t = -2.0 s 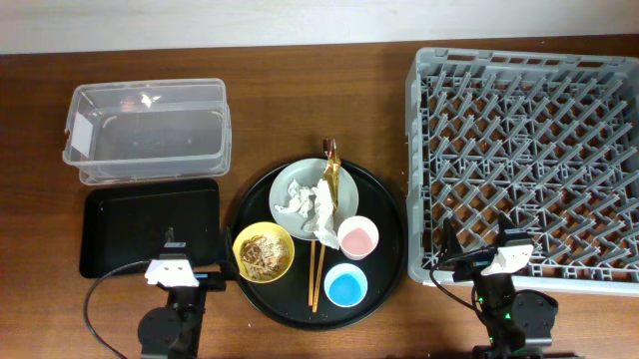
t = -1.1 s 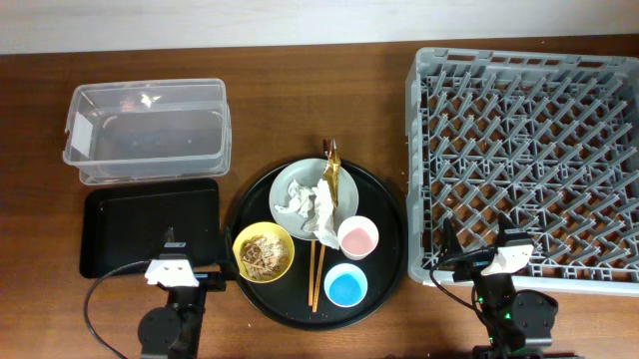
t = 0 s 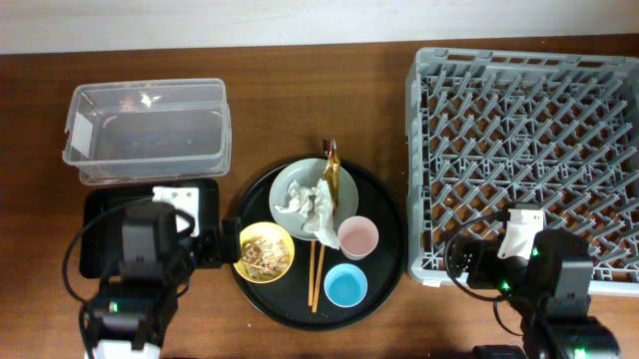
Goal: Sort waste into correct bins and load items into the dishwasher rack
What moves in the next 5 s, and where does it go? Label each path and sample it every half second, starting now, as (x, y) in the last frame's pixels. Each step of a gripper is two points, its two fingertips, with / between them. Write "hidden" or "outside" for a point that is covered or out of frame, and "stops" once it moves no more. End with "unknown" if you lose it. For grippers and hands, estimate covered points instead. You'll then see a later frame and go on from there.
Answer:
large crumpled white napkin: (323, 214) (323, 214) (323, 215) (279, 176) (208, 125) (196, 152) hidden (196, 152) stops
small crumpled white napkin: (296, 199) (296, 199) hidden hidden (296, 199) (296, 199) hidden hidden (146, 155) (146, 155) hidden
gold and brown wrapper: (332, 174) (332, 174) (332, 174) (330, 180) (327, 187) (327, 187) (326, 190) (326, 191) (325, 191) (321, 189) (180, 104)
robot's left gripper: (186, 223)/(238, 222) (236, 177)/(283, 184) (323, 209)/(338, 214) (292, 175)/(292, 175) (172, 115)/(185, 112) (276, 176)/(302, 179) (289, 173)/(289, 173) (163, 117)/(187, 109) (305, 186)/(330, 187) (323, 194)/(323, 194) (180, 110)/(181, 110)

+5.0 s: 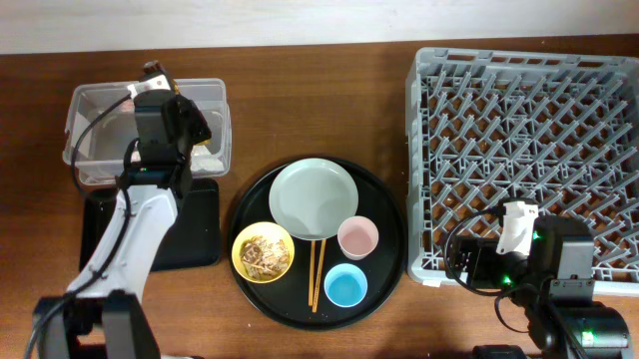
gold and brown wrapper: (180, 104) (190, 129) stops
pink cup: (357, 237) (357, 237) (356, 236) (356, 234) (337, 175) (365, 191) (383, 200) (387, 198) (406, 189) (515, 177) (616, 206)
robot's left gripper: (180, 110)/(181, 110) (182, 158)/(222, 149) (304, 198)/(342, 210) (341, 225)/(347, 227) (327, 175)/(327, 175) (363, 196)/(363, 196) (375, 202)/(375, 202) (380, 199)/(380, 199) (352, 202)/(367, 197) (230, 191)/(257, 186) (229, 193)/(256, 188)
robot's right gripper: (442, 240)/(491, 243) (442, 239)/(491, 242) (442, 241)/(491, 243) (442, 241)/(491, 244) (416, 228)/(457, 221) (386, 215)/(395, 197) (388, 217)/(392, 200) (389, 214)/(392, 200) (390, 212)/(398, 205) (522, 176)/(551, 189) (615, 196)/(636, 219)

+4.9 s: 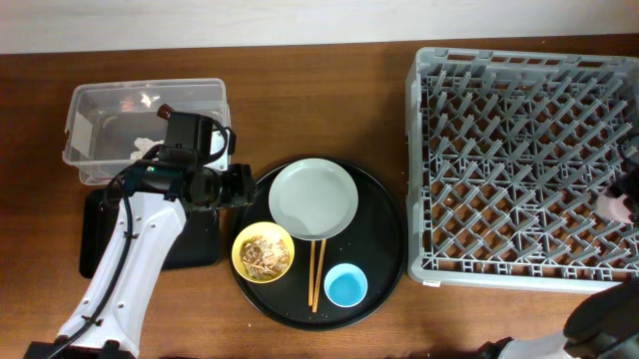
blue cup: (345, 285) (345, 285) (345, 285) (345, 285) (339, 279) (316, 168) (340, 187) (341, 187) (371, 182) (502, 179) (568, 189)
robot's left gripper: (229, 193)/(256, 188) (229, 193)/(256, 189) (242, 197)/(273, 195) (309, 260)/(337, 273) (322, 271)/(322, 271) (299, 169)/(299, 169) (325, 186)/(325, 186) (328, 186)/(328, 186) (314, 186)/(326, 181) (218, 188)/(249, 181) (212, 190)/(243, 182)
robot's right gripper: (611, 196)/(633, 219) (605, 177)/(637, 215) (507, 159)/(542, 183) (441, 178)/(485, 184) (444, 182)/(489, 188) (418, 166)/(447, 171) (354, 204)/(361, 193) (343, 204)/(343, 189) (346, 203)/(356, 192) (533, 160)/(563, 172) (551, 193)/(578, 208)

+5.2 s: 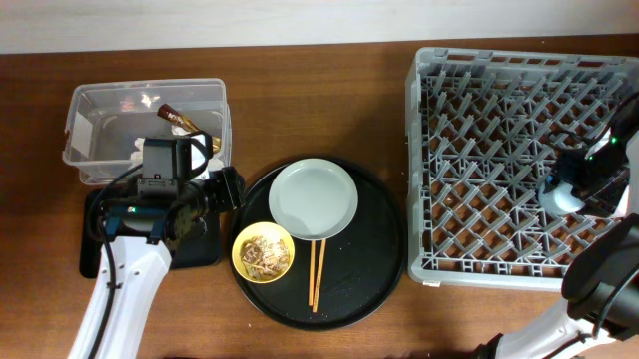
blue cup: (561, 195) (548, 196) stops
yellow bowl: (263, 252) (263, 252) (264, 253) (263, 237) (238, 214) (197, 198) (186, 188) (215, 181) (254, 174) (315, 196) (330, 196)
food scraps: (263, 255) (263, 255) (264, 256) (262, 242) (235, 227) (191, 224) (184, 222) stops
robot's left gripper: (211, 190)/(243, 182) (217, 204)/(249, 197) (283, 249)/(307, 253) (294, 260)/(294, 260) (232, 200)/(232, 200) (197, 192)/(197, 192) (187, 179)/(187, 179) (179, 181)/(179, 181) (256, 174)/(256, 174) (348, 207)/(348, 207) (311, 200)/(331, 208)
robot's right gripper: (545, 192)/(578, 211) (502, 171)/(538, 187) (440, 197)/(478, 201) (440, 198)/(479, 202) (440, 200)/(480, 203) (440, 200)/(480, 204) (440, 200)/(480, 204) (440, 201)/(480, 204) (441, 202)/(480, 206) (441, 203)/(480, 206) (434, 193)/(475, 197)

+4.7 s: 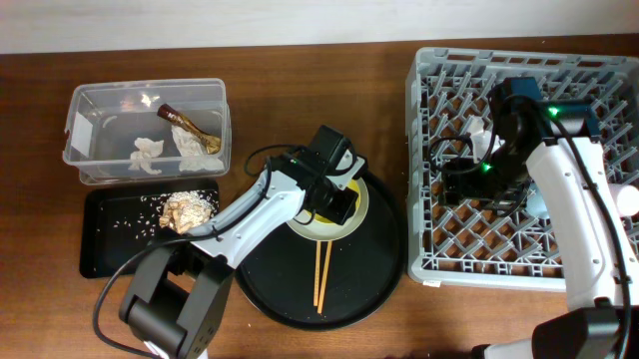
yellow bowl: (329, 196) (330, 196) (329, 196) (378, 155) (490, 138) (602, 121) hidden (573, 127) (573, 127) hidden hidden
grey plate: (323, 199) (323, 199) (323, 199) (326, 199) (326, 199) (326, 199) (326, 199) (326, 199) (326, 204) (430, 142) (557, 66)
robot's left gripper: (341, 205)/(354, 212) (219, 191)/(252, 192) (205, 193)/(241, 192) (205, 194)/(241, 192) (205, 193)/(241, 192) (206, 193)/(242, 192) (209, 193)/(245, 192) stops
robot's right gripper: (440, 203)/(481, 207) (383, 177)/(421, 174) (343, 205)/(358, 206) (416, 156)/(416, 156) (637, 83)/(637, 84) (637, 131)/(637, 131) (572, 152)/(576, 152) (373, 162)/(406, 159) (365, 210)/(372, 210) (445, 132)/(446, 132) (588, 102)/(588, 102)

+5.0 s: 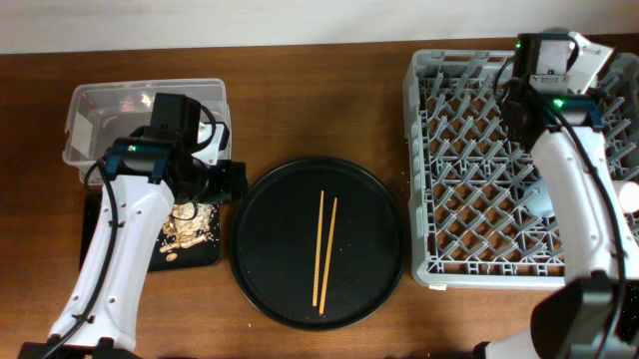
grey plate: (557, 66) (519, 110) (526, 112) (526, 119) (525, 126) stops
wooden chopstick: (329, 256) (329, 256) (329, 256) (329, 256) (329, 256) (341, 245) (356, 231) (406, 202) (435, 192) stops
robot's right gripper: (588, 102)/(588, 102) (572, 109)/(572, 109) (584, 99)/(585, 99) (528, 118)/(566, 120) (354, 204)/(391, 200) (325, 258)/(350, 256) (344, 258)/(344, 258) (437, 188)/(437, 188) (426, 188)/(445, 188) (349, 186)/(371, 181) (317, 257)/(335, 254)

